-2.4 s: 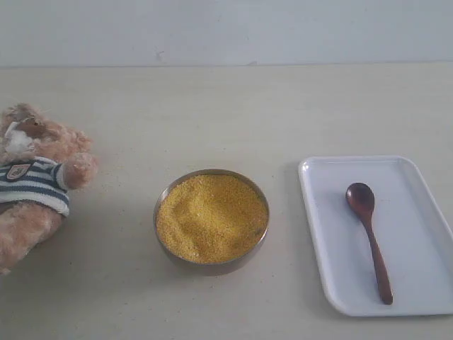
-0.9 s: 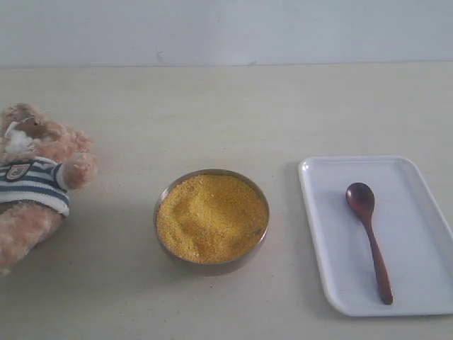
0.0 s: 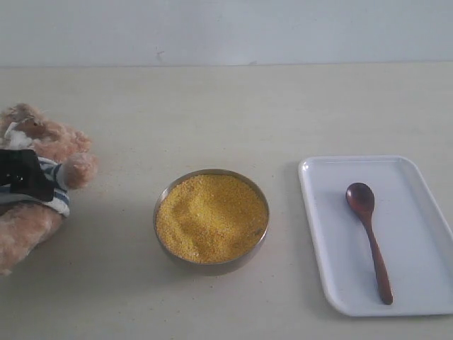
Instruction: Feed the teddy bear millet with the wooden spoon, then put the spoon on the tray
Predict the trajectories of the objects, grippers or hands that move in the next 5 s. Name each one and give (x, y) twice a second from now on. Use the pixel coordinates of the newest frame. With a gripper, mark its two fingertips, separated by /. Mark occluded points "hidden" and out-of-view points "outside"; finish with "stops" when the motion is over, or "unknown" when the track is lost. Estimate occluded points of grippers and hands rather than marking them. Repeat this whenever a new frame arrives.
teddy bear in striped shirt: (35, 184) (34, 176) (86, 174) (96, 195) (96, 195) (85, 184) (69, 184) (67, 186) stops
dark wooden spoon: (370, 237) (370, 237) (370, 237) (370, 237) (370, 237) (370, 237) (370, 237) (346, 204) (322, 170) (251, 179) (268, 207)
robot's left gripper: outside/(51, 197) (17, 212)/(53, 212) (63, 194)/(84, 222) (59, 216)/(71, 251) (58, 216)/(70, 251) (50, 210)/(68, 242) (31, 209)/(58, 235) (29, 214)/(60, 236) stops
robot's right gripper: outside outside outside outside (452, 123)/outside (355, 235)/(393, 227) (350, 262)/(386, 254) (369, 238)/(376, 236) (338, 184)/(340, 175) (272, 180)/(269, 173) (282, 208)/(278, 201)

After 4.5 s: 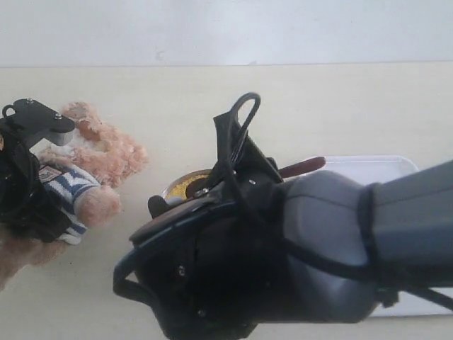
teddy bear in striped shirt: (65, 188) (65, 188) (65, 188) (65, 188) (65, 188) (66, 189) (69, 192) (71, 194) stops
dark wooden spoon: (251, 179) (268, 207) hidden (262, 223) (260, 227) (231, 216) (185, 193) (139, 170) (146, 155) (144, 137) (145, 118)
robot's left gripper: (28, 215)/(59, 237) (28, 215)/(59, 237) (30, 215)/(61, 237) (30, 215)/(61, 237) (30, 216)/(61, 237) (30, 216)/(61, 237) (36, 215)/(62, 241) stops
robot's right gripper: (272, 180)/(269, 173) (282, 208)/(278, 201) (283, 227)/(281, 219) (272, 245)/(273, 237) (275, 234)/(277, 226) (264, 246)/(269, 240) (212, 208)/(218, 205) (137, 187)/(145, 183) (144, 174)/(151, 171) (157, 154)/(162, 148) (149, 121)/(152, 113)

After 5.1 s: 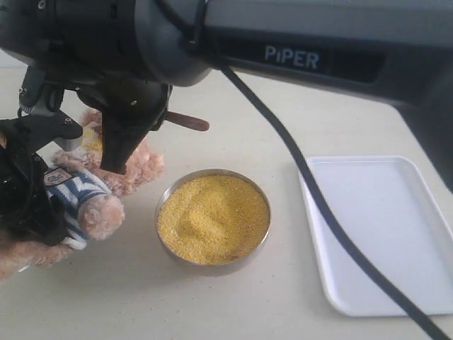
teddy bear in striped shirt: (72, 194) (70, 190) (66, 187) (61, 184) (59, 185) (59, 190) (59, 194) stops
dark wooden spoon: (145, 115) (184, 92) (253, 129) (343, 204) (375, 235) (369, 236) (364, 238) stops
robot's left gripper: (39, 215)/(64, 241) (41, 213)/(67, 238) (40, 210)/(75, 226) (44, 203)/(82, 214) (47, 201)/(86, 210) (42, 217)/(82, 219) (37, 216)/(104, 213) (27, 156)/(74, 154) outside outside outside
robot's right gripper: (157, 118)/(159, 111) (162, 113)/(163, 105) (348, 122)/(355, 119) (388, 241)/(395, 240) (363, 249)/(393, 244) (353, 204)/(401, 199) (361, 170)/(411, 168) (383, 151)/(393, 151) outside outside outside

